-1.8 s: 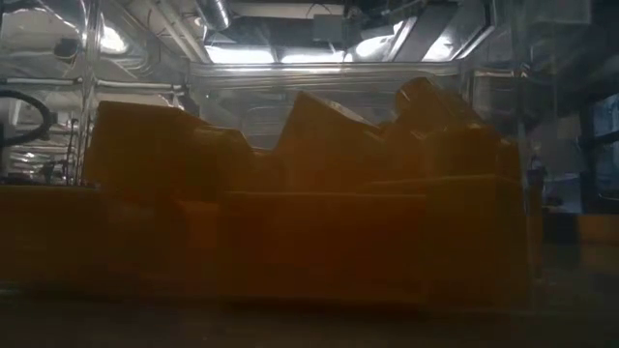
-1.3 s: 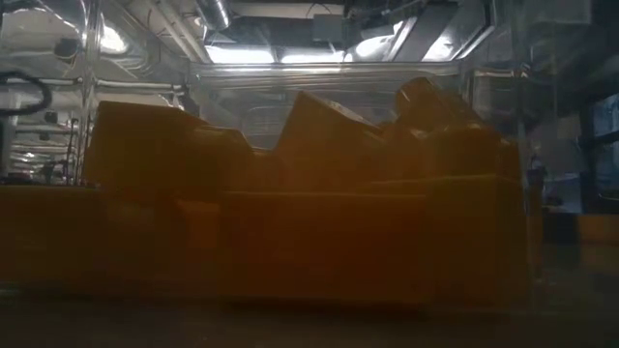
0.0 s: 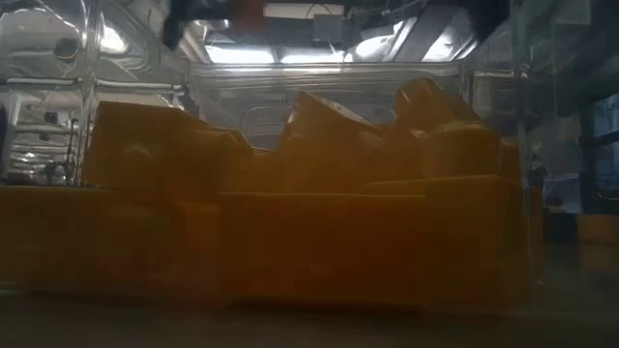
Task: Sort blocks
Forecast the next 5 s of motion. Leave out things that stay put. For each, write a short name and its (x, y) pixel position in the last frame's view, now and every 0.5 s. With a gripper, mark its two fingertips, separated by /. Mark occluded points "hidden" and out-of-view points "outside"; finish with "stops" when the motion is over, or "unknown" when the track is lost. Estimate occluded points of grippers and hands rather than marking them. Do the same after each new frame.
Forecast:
red block: (249, 14) (272, 47) (281, 81) hidden hidden hidden hidden hidden hidden hidden hidden
blue block: (561, 228) (561, 228) (561, 228) (561, 228) (561, 228) (561, 228) (561, 228) (560, 220) (558, 205) (556, 191) (495, 82)
robot's left gripper: (246, 13)/outside (288, 58)/(295, 46) (287, 65)/(294, 55) (281, 78)/(293, 57) (280, 78)/(294, 55) (280, 78)/(294, 55) (280, 78)/(294, 55) (280, 79)/(294, 55) (280, 78)/(294, 54) (280, 76)/(294, 53) (274, 54)/(286, 28)
robot's right gripper: (531, 31)/(485, 45) (607, 108)/(573, 113) (616, 139)/(577, 145) (591, 143)/(527, 143) (605, 201)/(538, 191) (590, 208)/(525, 202) (591, 206)/(526, 201) (614, 210)/(543, 208) (592, 223)/(533, 217) (567, 219)/(531, 215) (547, 167)/(512, 168)

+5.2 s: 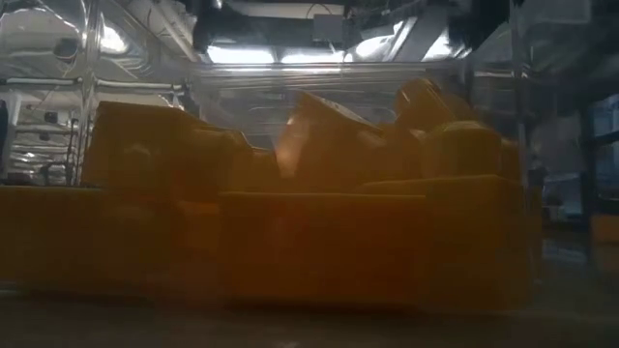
blue block: (464, 29) (374, 38) (320, 43) hidden hidden hidden hidden hidden hidden hidden hidden
robot's left gripper: (267, 27)/outside outside outside outside outside outside outside outside outside outside outside
robot's right gripper: (517, 125)/(486, 126) (388, 24)/(377, 20) (316, 75)/(314, 67) (315, 103)/(318, 95) (315, 104)/(318, 94) (312, 103)/(314, 94) stops

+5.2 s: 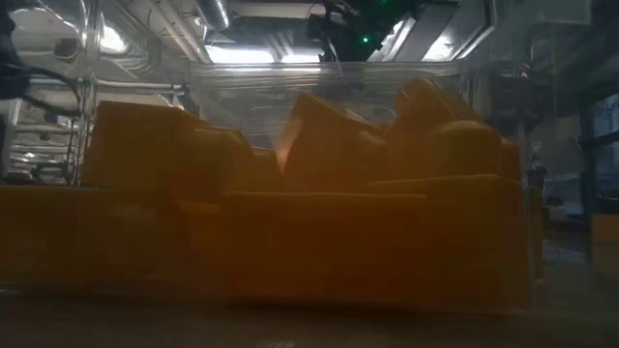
robot's left gripper: outside outside (230, 23)/(237, 4) (291, 75)/(299, 70) (284, 99)/(298, 92) (287, 99)/(301, 91) (287, 98)/(301, 91) (287, 98)/(301, 91) (277, 39)/(283, 19) outside outside
robot's right gripper: (313, 104)/(312, 93) (318, 94)/(316, 83) (385, 50)/(371, 49) (429, 18)/(411, 40) (546, 17)/(521, 48) outside outside outside outside (608, 139)/(569, 145) (450, 16)/(439, 19)

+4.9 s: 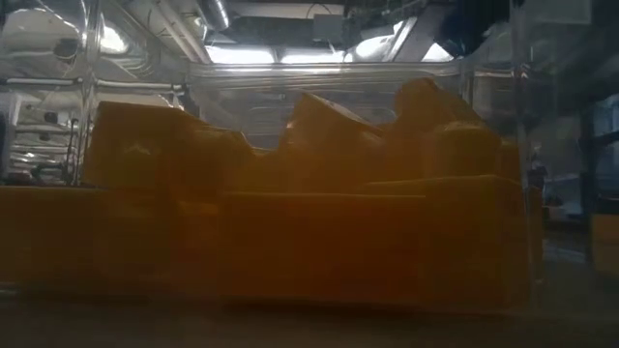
robot's right gripper: (478, 34)/(461, 40) (372, 11)/(370, 8) (323, 79)/(324, 76) (321, 106)/(322, 101) (326, 107)/(327, 100) (326, 107)/(327, 100) (326, 107)/(328, 100) (322, 87)/(324, 82) (311, 55)/(314, 53) (316, 52)/(317, 52) (385, 46)/(371, 54)

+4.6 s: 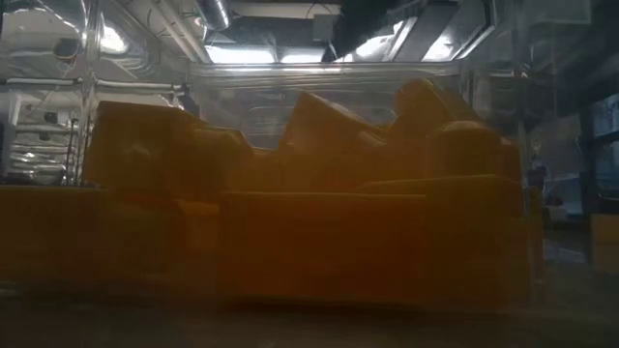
red block: hidden hidden (281, 50) (285, 85) hidden hidden hidden hidden hidden hidden hidden
robot's left gripper: outside (174, 4)/outside (294, 44)/(297, 33) (301, 77)/(309, 62) (303, 73)/(311, 58) (303, 72)/(311, 58) (299, 56)/(305, 39) outside (229, 20)/outside (168, 49)/(162, 18) (98, 36)/outside
robot's right gripper: (323, 58)/(322, 58) (411, 34)/(395, 46) outside/(499, 4) outside outside outside outside (617, 41)/(581, 66) (358, 19)/(361, 20) (322, 75)/(329, 76) (307, 111)/(315, 109)

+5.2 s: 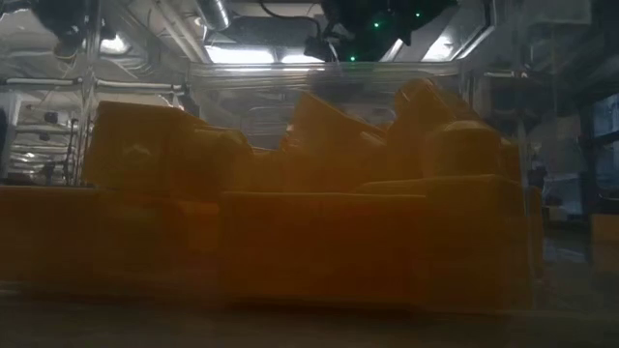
robot's left gripper: (64, 30)/outside outside outside outside outside outside outside (117, 111)/(91, 103) (266, 43)/(265, 41) (291, 100)/(298, 101) (262, 40)/(271, 33)
robot's right gripper: (306, 113)/(313, 112) (307, 113)/(315, 112) (307, 113)/(316, 113) (309, 114)/(317, 114) (308, 114)/(318, 114) (302, 134)/(316, 135) (305, 79)/(313, 85) (417, 23)/(410, 40) (491, 11)/(471, 37) outside/(491, 20) outside/(550, 11)

